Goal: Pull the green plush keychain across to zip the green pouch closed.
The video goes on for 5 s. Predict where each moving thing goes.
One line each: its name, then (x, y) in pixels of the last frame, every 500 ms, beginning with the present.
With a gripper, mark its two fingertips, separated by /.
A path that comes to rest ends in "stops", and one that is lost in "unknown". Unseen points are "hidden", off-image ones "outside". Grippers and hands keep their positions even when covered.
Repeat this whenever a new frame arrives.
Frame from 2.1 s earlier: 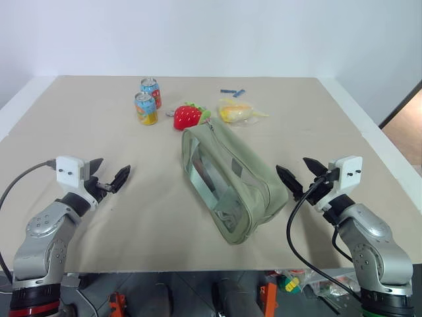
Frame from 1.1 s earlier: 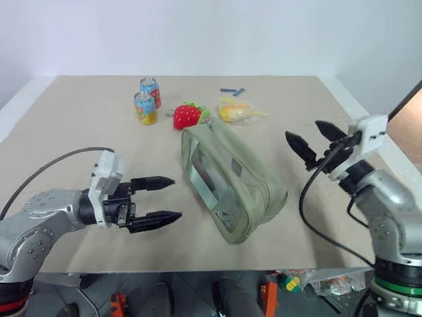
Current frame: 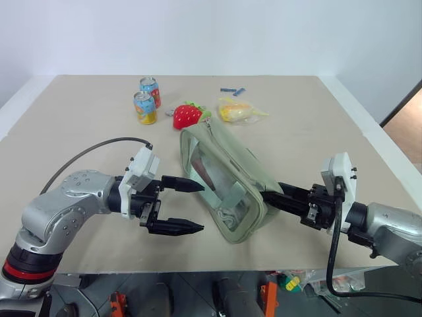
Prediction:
green zippered pouch: (229, 180) (229, 169) (229, 156) (230, 148) (228, 148) (218, 149) (215, 150) (219, 149) (215, 155) (216, 163) (215, 163)
green plush keychain: (204, 119) (193, 120) (182, 122) (176, 122) (173, 123) (163, 123) (160, 122) (164, 122) (156, 132) (155, 144) (155, 146)
left gripper: (205, 188)/(204, 227) (206, 186)/(208, 224) (207, 183)/(211, 220) (207, 177)/(214, 213) (207, 177)/(214, 212) (201, 175)/(209, 209) (195, 171)/(204, 204) (194, 171)/(205, 204) (195, 170)/(205, 203) (175, 162)/(188, 187) (120, 142)/(138, 151)
right gripper: (259, 192)/(273, 182) (265, 165)/(277, 150) (271, 134)/(283, 110) (276, 125)/(288, 99) (265, 146)/(274, 131) (257, 149)/(263, 142) (254, 147)/(260, 141) (258, 147)/(264, 140) (257, 148)/(263, 141) (257, 158)/(263, 151) (256, 158)/(262, 151)

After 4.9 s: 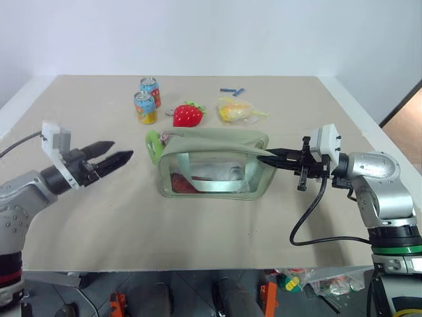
green zippered pouch: (216, 163) (214, 164) (216, 164) (216, 164) (216, 165) (216, 164) (216, 164) (219, 164) (224, 164) stops
green plush keychain: (155, 146) (153, 146) (153, 143) (190, 127) (204, 136) (196, 133) (191, 130) (194, 131) (197, 131) (198, 133) (202, 135)
left gripper: (115, 142)/(134, 151) (143, 140)/(155, 149) (149, 140)/(151, 143) (186, 120)/(188, 124) (203, 131)/(206, 135) (162, 136)/(173, 160) (166, 147)/(180, 166) (171, 150)/(180, 161) (177, 152)/(183, 158) (182, 153)/(185, 157) (182, 153)/(185, 156)
right gripper: (256, 157)/(262, 151) (256, 159)/(262, 153) (257, 160)/(263, 153) (259, 160)/(265, 153) (259, 160)/(265, 154) (259, 159)/(265, 153) (256, 156)/(263, 149) (237, 146)/(246, 135) (213, 134)/(224, 118) (193, 128)/(206, 108) (200, 131)/(203, 124)

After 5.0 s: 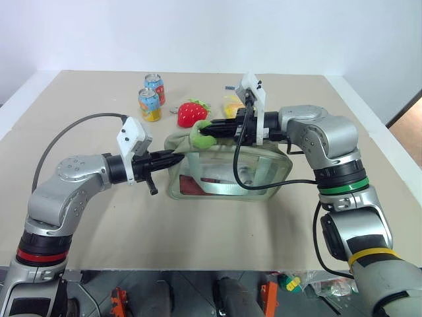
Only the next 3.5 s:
green zippered pouch: (227, 164) (237, 158) (240, 156) (241, 155) (242, 155) (241, 156) (239, 158) (238, 158)
green plush keychain: (202, 135) (225, 106) (255, 101) (289, 101) (315, 125) (306, 164) (299, 170) (300, 157)
left gripper: (182, 153)/(185, 156) (191, 147)/(194, 150) (195, 144)/(198, 147) (197, 143)/(200, 145) (196, 142)/(200, 145) (198, 143)/(201, 145) (191, 132)/(203, 144) (185, 121)/(203, 141)
right gripper: (200, 131)/(203, 124) (222, 97)/(228, 89) (253, 93)/(260, 84) (288, 94)/(295, 85) (314, 118)/(319, 111) (302, 158)/(302, 153) (300, 167)/(294, 149) (309, 138)/(325, 113)

